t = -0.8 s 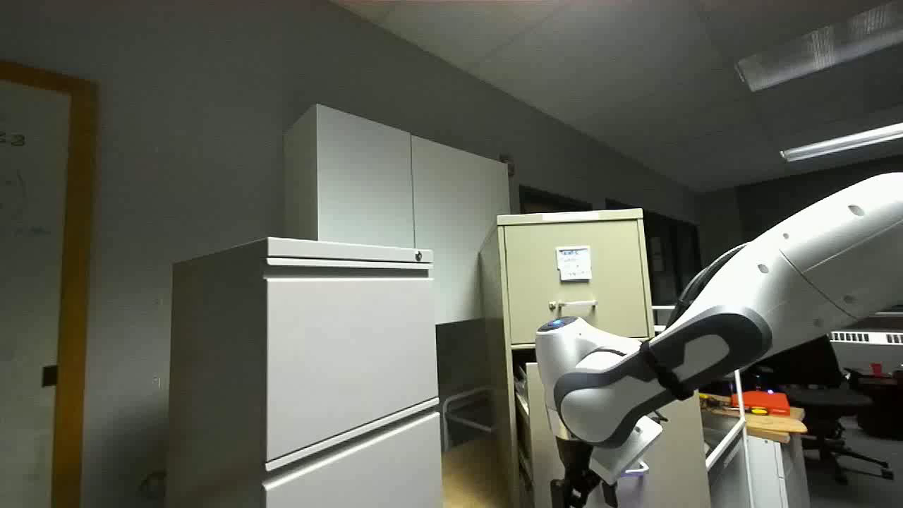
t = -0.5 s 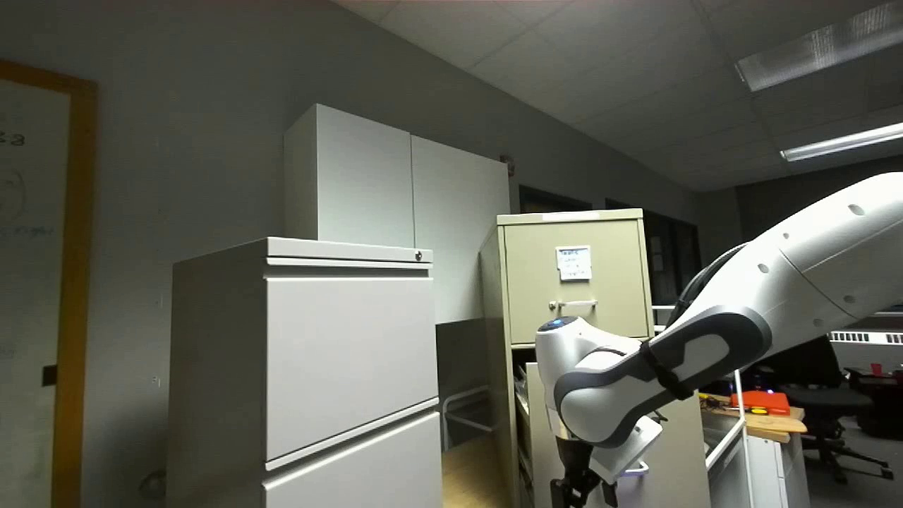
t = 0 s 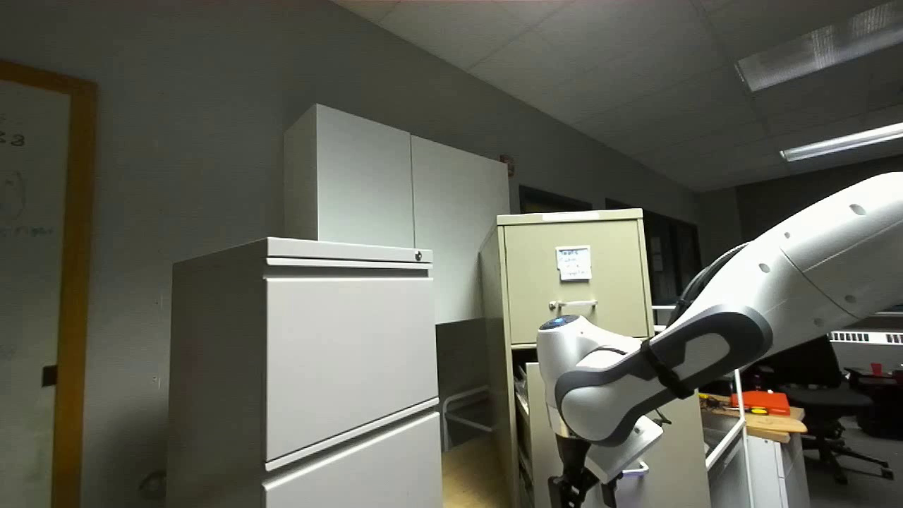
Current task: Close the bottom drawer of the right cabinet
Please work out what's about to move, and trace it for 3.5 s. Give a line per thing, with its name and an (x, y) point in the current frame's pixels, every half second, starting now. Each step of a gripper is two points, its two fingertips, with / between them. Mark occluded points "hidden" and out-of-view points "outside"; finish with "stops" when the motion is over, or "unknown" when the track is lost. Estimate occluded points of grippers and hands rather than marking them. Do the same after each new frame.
beige filing cabinet drawer: (611, 446) (611, 446) (609, 440) (607, 433) (604, 426) (598, 420) (592, 413) (588, 409)
gripper: outside (579, 488)/(563, 492) (563, 452)/(562, 452) (560, 445)/(560, 445) (552, 431)/(551, 431) (541, 404)/(541, 404) (537, 391)/(536, 391) (537, 391)/(536, 391)

